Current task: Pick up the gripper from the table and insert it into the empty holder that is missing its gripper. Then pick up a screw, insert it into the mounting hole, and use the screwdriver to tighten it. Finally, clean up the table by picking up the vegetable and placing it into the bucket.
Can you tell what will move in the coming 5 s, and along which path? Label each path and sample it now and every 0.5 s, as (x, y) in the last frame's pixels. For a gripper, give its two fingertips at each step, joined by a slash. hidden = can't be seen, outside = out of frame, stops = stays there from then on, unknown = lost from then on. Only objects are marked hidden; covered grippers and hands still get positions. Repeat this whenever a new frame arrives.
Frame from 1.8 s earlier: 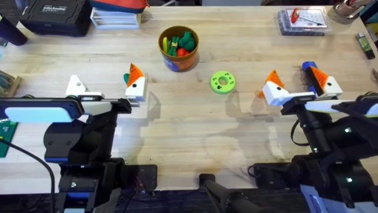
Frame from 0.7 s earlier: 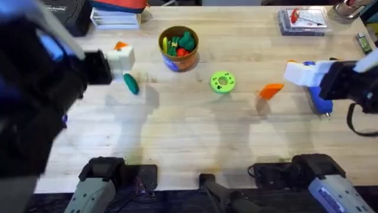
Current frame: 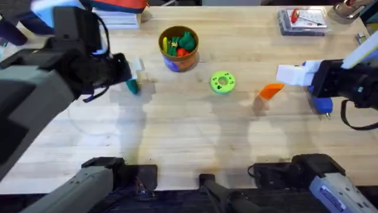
left gripper: (99, 69)/(137, 69) (102, 53)/(158, 60) (104, 41)/(175, 55) (105, 46)/(175, 63) (106, 50)/(176, 72) (129, 69)/(184, 89) (136, 74)/(187, 95) (138, 74)/(188, 96) (144, 78)/(191, 101) (152, 82)/(196, 109) (155, 83)/(198, 113)
right gripper: (281, 70)/(319, 67) (281, 70)/(319, 67) (281, 70)/(319, 67) (281, 70)/(319, 67) (281, 70)/(319, 67) (281, 70)/(319, 67) (281, 70)/(319, 67) (281, 70)/(319, 67) (281, 70)/(319, 67) (278, 76)/(313, 72) (273, 86)/(299, 79)

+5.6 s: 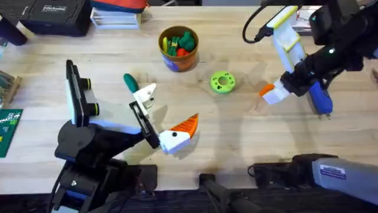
orange gripper finger: (271, 91) (271, 91) (281, 69) (224, 81) (191, 90) (172, 94) (166, 93) (161, 92) (157, 92) (154, 91) (151, 90)
left gripper: (155, 83)/(198, 113) (155, 83)/(198, 113) (155, 83)/(198, 113) (155, 83)/(198, 113) (155, 83)/(198, 113) (154, 83)/(197, 112) (152, 82)/(195, 109) (152, 82)/(195, 108) (151, 82)/(194, 107) (148, 81)/(192, 103) (146, 80)/(191, 101)
right gripper: (265, 99)/(279, 87) (267, 93)/(271, 89) (276, 70)/(279, 67) (221, 82)/(223, 85) (190, 89)/(192, 94) (173, 93)/(176, 97) (168, 92)/(170, 96) (163, 90)/(165, 95) (159, 89)/(161, 94) (155, 86)/(157, 92) (154, 83)/(156, 89)

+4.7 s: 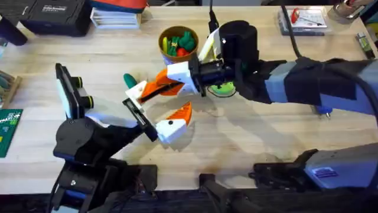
orange gripper finger: (152, 90) (151, 89) (148, 89) (150, 89) (152, 89) (157, 92) (159, 94) stops
left gripper: (146, 80)/(191, 101) (146, 80)/(191, 101) (161, 79)/(188, 98) (164, 80)/(190, 100) (167, 82)/(191, 103) (172, 85)/(194, 108) (177, 89)/(197, 112) stops
right gripper: (154, 85)/(156, 90) (154, 82)/(157, 88) (149, 80)/(152, 86) (148, 79)/(153, 88) (148, 78)/(154, 89) (150, 73)/(161, 88) (163, 57)/(177, 75) (197, 56)/(220, 68) (210, 85)/(227, 79) (213, 92)/(225, 83) (215, 90)/(223, 84)

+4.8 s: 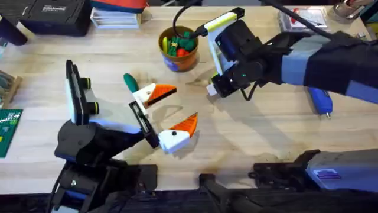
left gripper: (177, 89)/(197, 112) (177, 89)/(197, 112) (177, 89)/(197, 112) (177, 89)/(197, 112) (179, 92)/(199, 117) (182, 94)/(200, 121) stops
right gripper: (213, 91)/(224, 83) (217, 88)/(220, 86) (219, 77)/(222, 75) (190, 79)/(193, 77) (165, 82)/(168, 81) (153, 94)/(156, 92) (151, 96)/(154, 95) stops

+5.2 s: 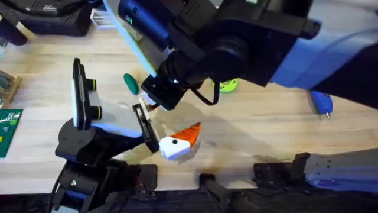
orange gripper finger: (164, 97) hidden (164, 97) (164, 97) (164, 97) (170, 105) (173, 110) stops
small black screw: hidden hidden hidden (154, 95) (154, 95) (158, 105) (160, 110) stops
left gripper: (182, 94)/(200, 122) (182, 94)/(200, 122) (182, 94)/(200, 122) (182, 94)/(200, 122) (182, 94)/(200, 122) (187, 101)/(195, 113) (190, 106)/(191, 108) stops
right gripper: (152, 97)/(155, 95) (146, 103)/(158, 87) (165, 90)/(181, 74) (205, 94)/(220, 75) (224, 140)/(231, 105) (230, 121)/(242, 92) (250, 101)/(268, 79) (294, 77)/(314, 66) (297, 79)/(319, 71) (296, 80)/(318, 73) (303, 76)/(316, 72)

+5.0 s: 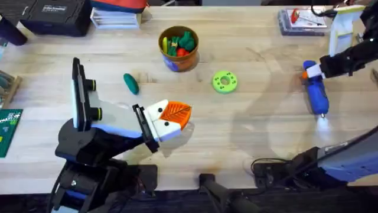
blue electric screwdriver: (316, 88) (344, 70) (352, 68) (339, 67) (321, 52) (293, 39) (226, 41) (180, 46) (162, 53) stops
right gripper: (303, 76)/(316, 72) (333, 54)/(351, 50) (348, 48)/(367, 40) (345, 45)/(363, 32) (328, 32)/(350, 18) (300, 18)/(324, 3) (224, 24)/(249, 2) (170, 34)/(194, 9) (149, 50)/(168, 28) stops

